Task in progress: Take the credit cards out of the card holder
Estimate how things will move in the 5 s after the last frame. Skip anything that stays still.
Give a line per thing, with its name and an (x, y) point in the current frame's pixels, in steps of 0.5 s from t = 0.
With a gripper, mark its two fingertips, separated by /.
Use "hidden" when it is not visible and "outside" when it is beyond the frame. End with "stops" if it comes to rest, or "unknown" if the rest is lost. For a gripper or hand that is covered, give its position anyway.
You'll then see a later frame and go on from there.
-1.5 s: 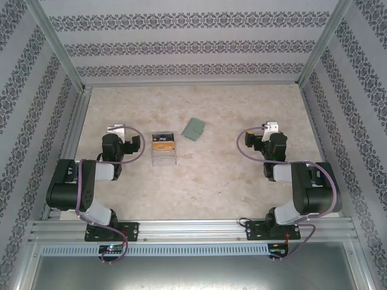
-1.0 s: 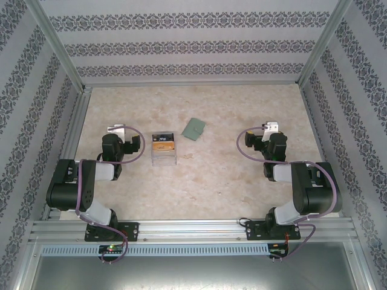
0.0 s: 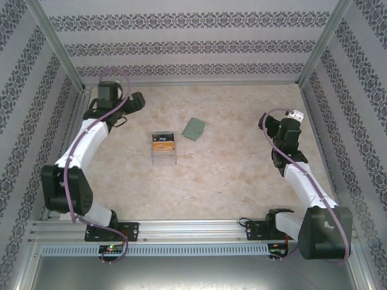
green card holder: (193, 129) (197, 130) (200, 131) (204, 132) (217, 145) (218, 146) (218, 147) (218, 147) (218, 147) (214, 146) (206, 148)
robot's left gripper: (122, 106)/(140, 99) (176, 117)/(191, 116) (186, 127)/(201, 127) (196, 132)/(208, 133) (208, 145)/(224, 144) (182, 131)/(202, 126) (172, 130)/(192, 124) (172, 131)/(191, 125) (172, 131)/(192, 125) (177, 135)/(193, 130) (197, 137)/(197, 137)
robot's right gripper: (268, 116)/(287, 126) (258, 116)/(277, 125) (252, 117)/(272, 125) (253, 118)/(273, 126) (250, 120)/(271, 126) (226, 133)/(243, 133) (216, 146)/(224, 144) (216, 147)/(224, 145) (219, 147)/(223, 146) (218, 145)/(219, 145) (209, 146)/(209, 146)

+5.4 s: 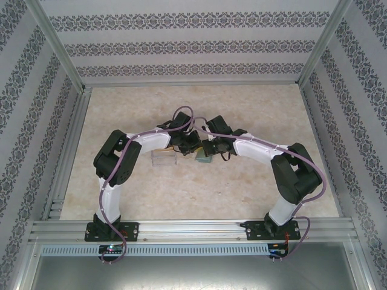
green card holder: (206, 150) (208, 149) (209, 152) (210, 155) (213, 155) (216, 155) (213, 154) (210, 153) (209, 152) stops
robot's left gripper: (201, 148)/(201, 148) (200, 152)/(200, 152) (196, 150)/(198, 149) (209, 141)/(211, 139) (214, 147)/(214, 147) (214, 148)/(214, 148) (208, 147)/(212, 144) (186, 134)/(194, 126) (181, 137)/(189, 129) (191, 139)/(197, 135) (205, 146)/(205, 146)
robot's right gripper: (207, 148)/(207, 148) (209, 145)/(209, 144) (212, 150)/(212, 150) (212, 152)/(213, 152) (214, 153)/(215, 153) (228, 150)/(228, 150) (219, 152)/(227, 152) (209, 151)/(217, 149) (210, 152)/(216, 150) (211, 150)/(211, 150) (210, 151)/(210, 151)

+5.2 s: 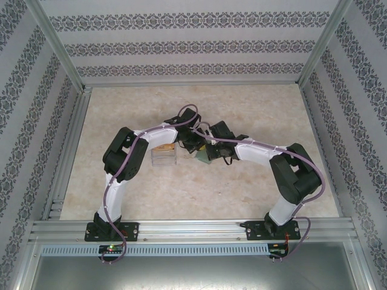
robot's left gripper: (205, 147)/(205, 147) (206, 149)/(206, 148) (191, 137)/(202, 129) (175, 129)/(187, 120) (180, 132)/(192, 124) (184, 141)/(195, 135) (183, 135)/(194, 131) (189, 133)/(192, 132) (193, 148)/(193, 148) (193, 151)/(193, 151) (193, 151)/(193, 151)
robot's right gripper: (211, 151)/(212, 150) (224, 150)/(225, 150) (215, 139)/(215, 139) (209, 136)/(210, 136) (222, 149)/(226, 149) (223, 149)/(233, 150) (211, 139)/(217, 140) (206, 148)/(208, 149) (206, 151)/(208, 152) stops

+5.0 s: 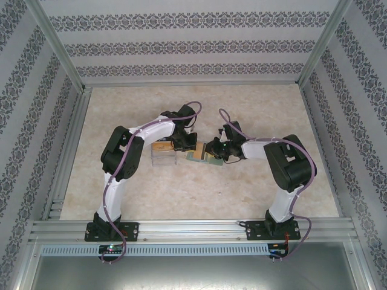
orange card with black stripe: (200, 151) (202, 151) (204, 151) (207, 151) (217, 148) (215, 138) (198, 132) (182, 138) (167, 144) (161, 147) (161, 148)
robot's left gripper: (193, 151)/(193, 151) (192, 151)/(192, 151) (192, 151)/(192, 151) (192, 151)/(192, 151) (191, 152)/(191, 152) (189, 132)/(201, 130) (134, 126)/(154, 116) (105, 139)/(125, 125) (101, 143)/(121, 128) stops
robot's right gripper: (205, 151)/(206, 152) (209, 152)/(209, 152) (208, 149)/(211, 152) (210, 152)/(210, 152) (223, 148)/(223, 148) (222, 135)/(223, 135) (195, 131)/(196, 130) (169, 133)/(169, 132) (164, 144)/(164, 143) (165, 145)/(165, 144) (164, 149)/(164, 147)

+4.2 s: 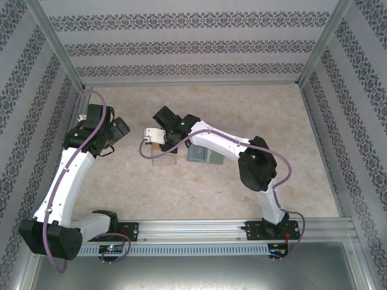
robot's left gripper: (101, 143)/(122, 129) (102, 144)/(122, 130) (103, 145)/(123, 131) (103, 145)/(122, 131) (114, 142)/(132, 129) (153, 137)/(168, 131) (183, 144)/(194, 141) (190, 150)/(199, 147) (191, 154)/(200, 152) (194, 154)/(204, 152) (194, 155)/(210, 151)
robot's right gripper: (163, 145)/(163, 144) (165, 145)/(165, 145) (164, 149)/(164, 145) (164, 143)/(165, 139) (168, 139)/(170, 135) (201, 138)/(205, 135) (218, 149)/(222, 149) (219, 154)/(221, 154) stops

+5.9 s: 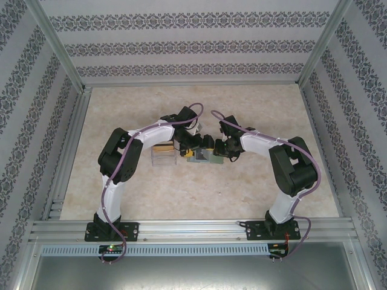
robot's left gripper: (195, 155)/(212, 150) (196, 154)/(213, 150) (196, 151)/(213, 147) (192, 149)/(210, 146) (195, 150)/(212, 146) (196, 152)/(213, 148) (198, 153)/(214, 148) (199, 153)/(215, 147) (202, 153)/(217, 147) stops
robot's right gripper: (216, 153)/(221, 154) (216, 152)/(222, 154) (216, 152)/(222, 154) (216, 153)/(222, 154) (216, 153)/(222, 154) (216, 153)/(222, 154) (216, 152)/(222, 154) (217, 152)/(222, 154) (224, 152)/(231, 154) (224, 157)/(229, 159) (224, 157)/(229, 158)

